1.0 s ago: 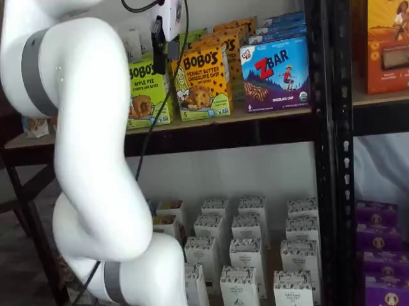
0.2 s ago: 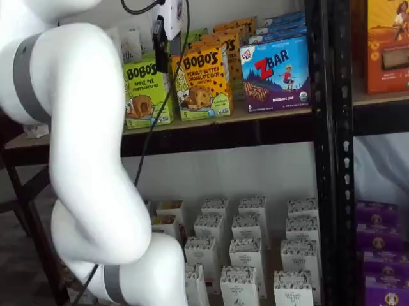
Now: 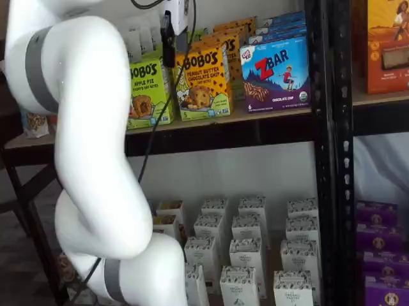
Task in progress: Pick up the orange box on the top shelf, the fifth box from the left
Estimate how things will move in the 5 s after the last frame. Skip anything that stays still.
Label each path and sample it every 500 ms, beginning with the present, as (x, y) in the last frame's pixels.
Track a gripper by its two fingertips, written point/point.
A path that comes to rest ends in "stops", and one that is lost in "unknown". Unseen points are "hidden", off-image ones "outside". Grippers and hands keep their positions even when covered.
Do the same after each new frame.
gripper: (170, 64)/(182, 50) (183, 57)/(193, 44) (192, 55)/(202, 40) (200, 53)/(209, 36) (207, 52)/(215, 37) (208, 53)/(216, 39) (211, 58)/(218, 45) (211, 63)/(218, 51) (211, 66)/(218, 54) (211, 69)/(218, 57) (210, 71)/(216, 61)

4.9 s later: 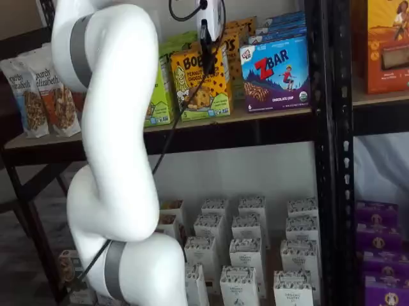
orange Bobo's peanut butter chocolate chip box: (202, 84) (202, 84) (202, 84) (202, 84) (202, 84) (202, 83) (201, 83) (201, 82) (200, 81) (197, 79) (189, 77)
gripper: (211, 70)/(216, 61) (208, 71)/(214, 62) (208, 71)/(214, 62) (208, 71)/(214, 62) (208, 72)/(214, 62) (209, 72)/(213, 65) (209, 72)/(212, 66) (208, 71)/(212, 65) (208, 70)/(211, 65) (204, 65)/(208, 61) (196, 65)/(200, 60)

